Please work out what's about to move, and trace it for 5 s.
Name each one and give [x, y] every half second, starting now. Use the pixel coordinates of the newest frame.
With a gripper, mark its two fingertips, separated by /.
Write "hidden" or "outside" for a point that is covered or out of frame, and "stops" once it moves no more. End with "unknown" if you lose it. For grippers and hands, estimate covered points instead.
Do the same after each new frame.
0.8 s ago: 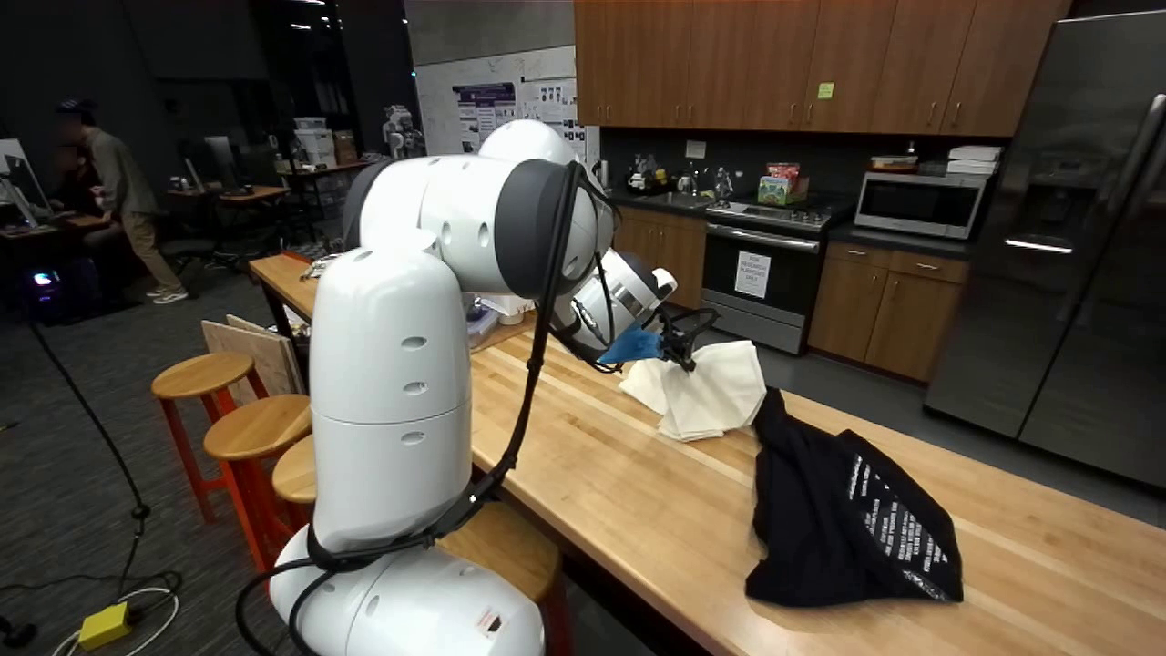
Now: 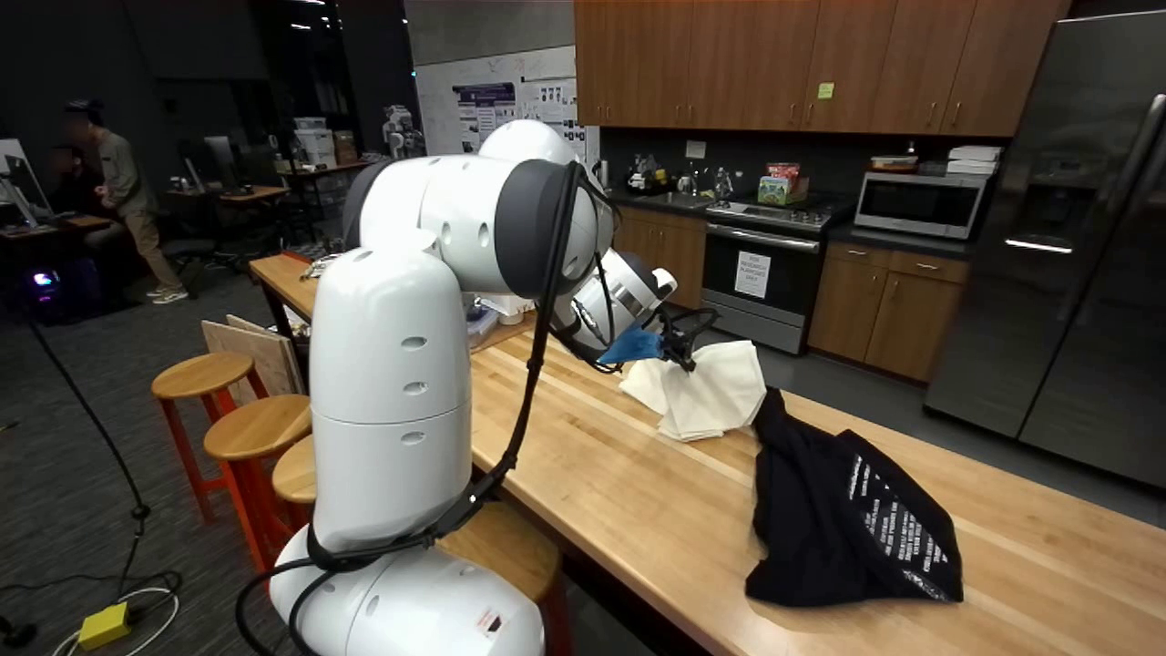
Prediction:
cream cloth: [701, 388] [701, 388] [701, 388] [701, 388] [703, 388] [722, 394] [725, 390] [699, 375] [681, 367] [675, 370] [668, 373]
gripper: [693, 367]/[693, 367] [693, 367]/[693, 367] [693, 367]/[693, 367] [693, 367]/[693, 367] [695, 367]/[695, 367] [719, 369]/[719, 369] [721, 360]/[721, 360] [689, 346]/[689, 346] [663, 339]/[663, 339] [624, 351]/[624, 351] [635, 365]/[635, 365]

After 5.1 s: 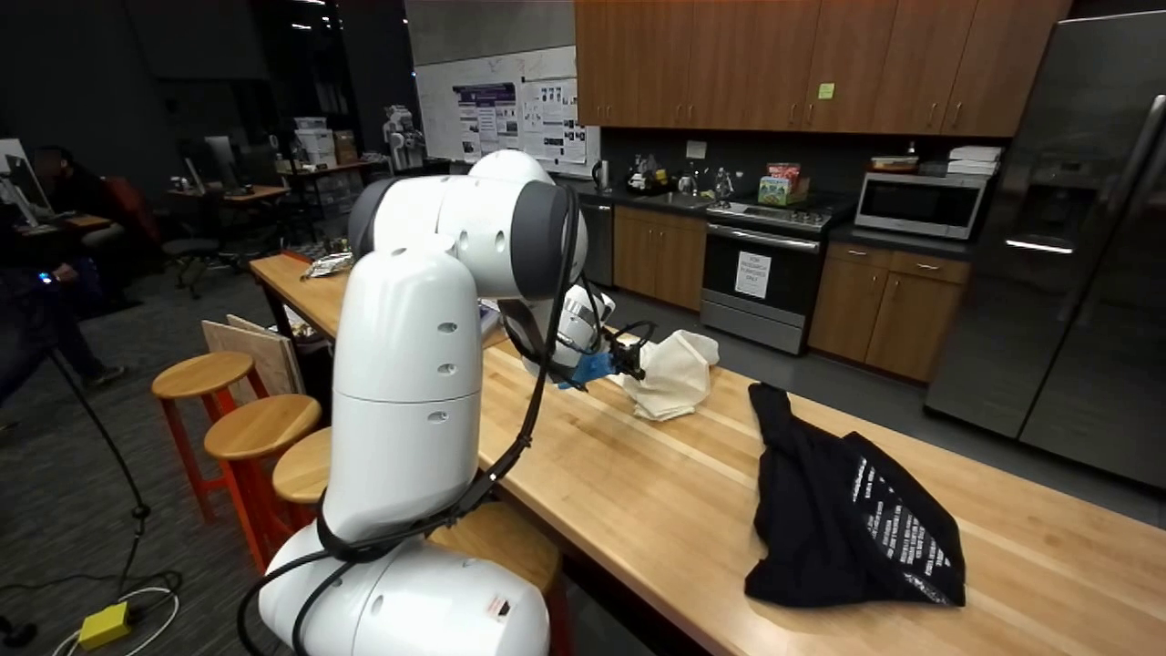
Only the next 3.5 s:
cream cloth: [667, 374] [683, 395] [699, 416] [687, 370] [670, 314] [654, 321] [647, 358] [647, 359]
gripper: [643, 375]/[643, 375] [673, 421]/[673, 421] [688, 446]/[688, 446] [660, 345]/[660, 345] [649, 260]/[649, 260] [655, 233]/[653, 234] [662, 219]/[646, 225] [662, 217]/[644, 224]

